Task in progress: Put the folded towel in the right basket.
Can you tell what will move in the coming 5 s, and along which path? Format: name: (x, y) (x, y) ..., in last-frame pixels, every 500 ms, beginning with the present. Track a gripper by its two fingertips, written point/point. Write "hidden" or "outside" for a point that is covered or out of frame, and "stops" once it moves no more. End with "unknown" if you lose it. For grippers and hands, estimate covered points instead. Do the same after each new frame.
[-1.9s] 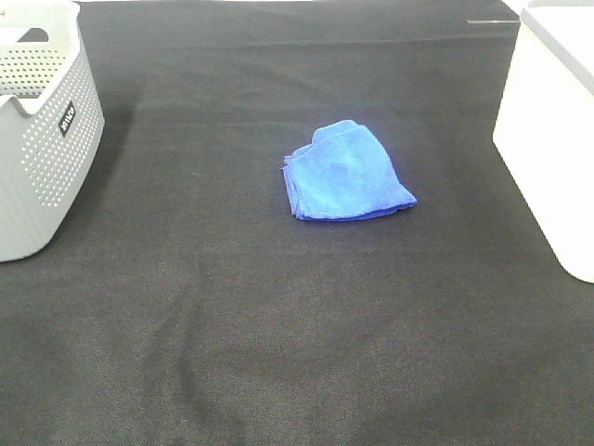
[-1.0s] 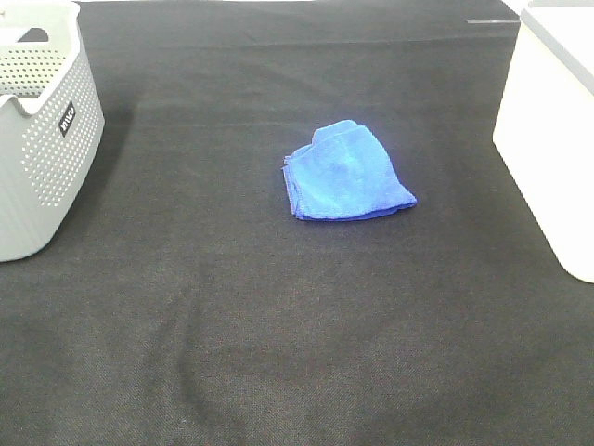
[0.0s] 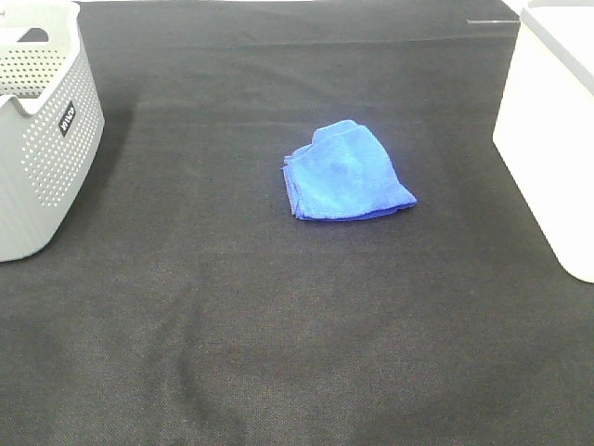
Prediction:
black robot gripper: outside outside outside outside outside outside outside (386, 98)/(452, 104) (371, 140)/(425, 147) (368, 151)/(415, 164) (368, 165)/(414, 178)

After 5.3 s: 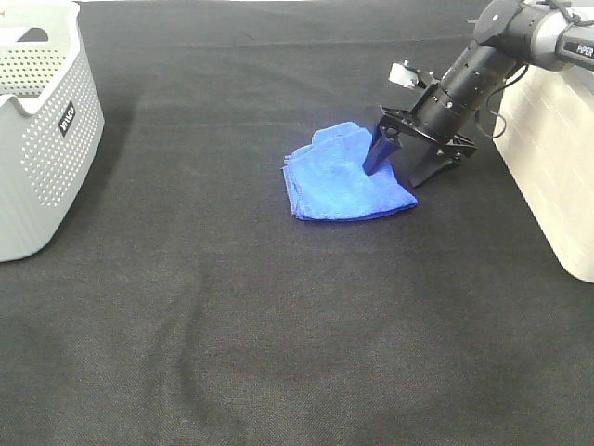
folded blue towel: (344, 176) (343, 176) (329, 179) (334, 127) hidden (591, 3) hidden hidden hidden hidden hidden
black robot gripper: (368, 173)/(413, 185) (338, 167)/(394, 179) (322, 187)/(350, 186) (330, 136)/(342, 131) outside outside outside outside outside outside outside

